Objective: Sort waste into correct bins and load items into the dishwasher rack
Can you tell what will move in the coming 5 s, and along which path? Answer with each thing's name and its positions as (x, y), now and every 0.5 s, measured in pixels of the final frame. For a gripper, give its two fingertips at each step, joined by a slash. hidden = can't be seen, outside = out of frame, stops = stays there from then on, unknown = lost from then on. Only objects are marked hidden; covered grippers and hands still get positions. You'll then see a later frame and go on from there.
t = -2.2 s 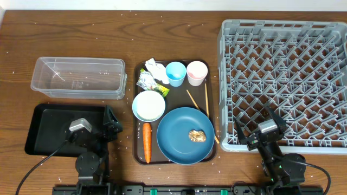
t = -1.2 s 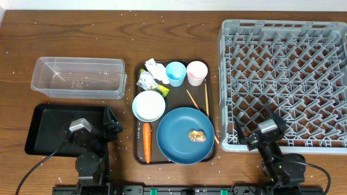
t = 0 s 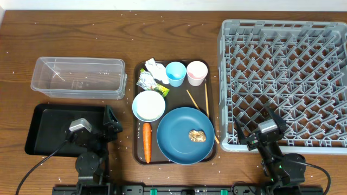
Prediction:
light blue cup: (176, 74) (176, 74) (176, 74) (176, 74) (176, 74) (176, 74) (175, 75) (174, 76) (173, 77) (170, 76) (188, 89)
robot's left gripper: (82, 116)/(107, 107) (82, 116)/(107, 107) (90, 110)/(116, 105) (93, 104)/(121, 101) (108, 82)/(134, 75) (141, 72)/(167, 71) (151, 71)/(173, 70) (158, 76)/(168, 76) (164, 77)/(165, 77) (159, 71)/(159, 71) (183, 83)/(183, 84)
robot's right gripper: (236, 119)/(264, 108) (228, 123)/(255, 108) (231, 118)/(255, 106) (226, 98)/(249, 86) (229, 101)/(253, 99) (237, 93)/(263, 97) (237, 97)/(262, 101) (236, 98)/(261, 103) (236, 101)/(261, 105) (235, 95)/(260, 99) (213, 101)/(223, 87)

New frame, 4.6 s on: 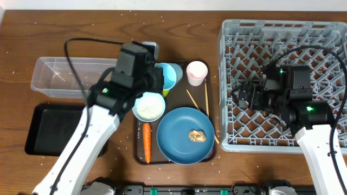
light blue cup: (169, 76) (190, 91) (201, 99) (201, 100) (206, 95) (263, 91) (315, 97) (324, 111) (316, 119) stops
robot's left gripper: (160, 72)/(160, 72) (188, 85)/(188, 85) (199, 92)/(199, 92) (199, 92)/(200, 93) (189, 76)/(199, 94) (186, 78)/(199, 95) (186, 79)/(198, 95) (185, 81)/(197, 97) (174, 75)/(191, 89) (173, 70)/(189, 79) (178, 58)/(194, 63)
robot's right gripper: (232, 91)/(256, 94) (213, 106)/(219, 88) (213, 115)/(210, 90) (211, 110)/(208, 96) (212, 105)/(213, 94) (269, 88)/(279, 92) (323, 102)/(331, 114) (324, 109)/(329, 122) (313, 99)/(322, 118) (300, 104)/(307, 113) (294, 102)/(302, 112)

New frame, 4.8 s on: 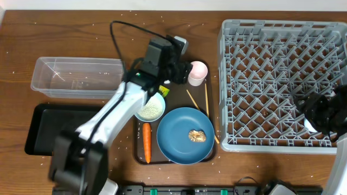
pink cup: (197, 73) (196, 74) (192, 76) (195, 79) (201, 88) (200, 92) (197, 91) (195, 91) (195, 92) (197, 91) (236, 69)
robot's left gripper: (176, 58)/(192, 65) (179, 67)/(191, 70) (185, 72)/(186, 72) (186, 69)/(186, 69) (198, 80)/(198, 81) (197, 86)/(197, 86) (193, 86)/(193, 86) (191, 82)/(192, 82) (194, 83)/(194, 83) (190, 76)/(194, 87) (169, 66)/(175, 75)
robot's right gripper: (295, 101)/(304, 111) (293, 102)/(303, 113) (293, 101)/(303, 113) (286, 101)/(296, 110) (244, 93)/(249, 85) (218, 101)/(218, 84) (213, 110)/(210, 91) (210, 114)/(206, 91) (207, 107)/(204, 84) (206, 103)/(204, 86) (241, 74)/(246, 68)

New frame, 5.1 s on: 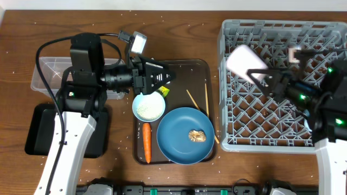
pink cup: (247, 64) (329, 83) hidden (343, 119) (338, 120) hidden hidden hidden hidden hidden hidden
robot's left gripper: (168, 66)/(175, 75) (168, 66)/(175, 75) (168, 71)/(175, 79) (168, 72)/(175, 80) (167, 73)/(174, 80) (165, 74)/(173, 80) (165, 74)/(173, 80) (165, 74)/(173, 80) (158, 73)/(169, 78) stops
robot's right gripper: (251, 72)/(258, 71) (326, 87)/(339, 100) outside outside (338, 89)/(342, 107) (312, 111)/(314, 114) (312, 122)/(314, 123) (326, 108)/(327, 110) (311, 110)/(315, 115) (312, 123)/(315, 128) (314, 109)/(319, 118)

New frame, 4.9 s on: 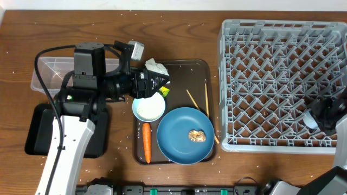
crumpled white napkin: (157, 70) (157, 70) (157, 70) (157, 70) hidden (170, 64) (153, 62) (121, 78) (106, 84) (103, 84) (101, 84)
robot's left gripper: (156, 74)/(168, 78) (148, 72)/(162, 75) (141, 74)/(156, 76) (147, 67)/(161, 67) (154, 76)/(167, 77) (163, 75)/(164, 75) (143, 71)/(144, 71) (96, 78)/(106, 73) (129, 65)/(142, 63) (142, 73)/(152, 71) (146, 68)/(147, 67)
robot's right gripper: (315, 113)/(320, 120) (294, 90)/(303, 100) (259, 99)/(273, 105) (260, 101)/(274, 107) (260, 101)/(274, 107) (259, 102)/(274, 108) (259, 102)/(274, 108) (259, 102)/(274, 108) (259, 103)/(274, 109) stops

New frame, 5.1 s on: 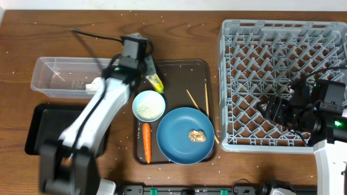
foil and yellow-green wrapper: (151, 77) (110, 82) (101, 75) hidden (104, 76) (104, 76) (104, 76) (104, 76) (104, 76) hidden (104, 76)
light blue bowl of rice: (149, 106) (149, 106) (149, 106) (149, 106) (149, 106) (148, 104) (148, 103) (148, 101) (138, 101) (107, 103) (82, 112)
robot's left gripper: (143, 61)/(144, 61) (95, 62)/(96, 61) (83, 56)/(84, 54) (79, 69)/(96, 54) (142, 90)/(161, 93) (156, 96)/(168, 98) (160, 100)/(166, 101) (162, 102)/(163, 102) (159, 94)/(160, 94) (115, 88)/(115, 88) (81, 100)/(82, 100)
robot's right gripper: (258, 105)/(274, 112) (258, 105)/(273, 112) (258, 106)/(273, 113) (258, 106)/(274, 113) (257, 99)/(272, 104) (256, 101)/(272, 106) stops

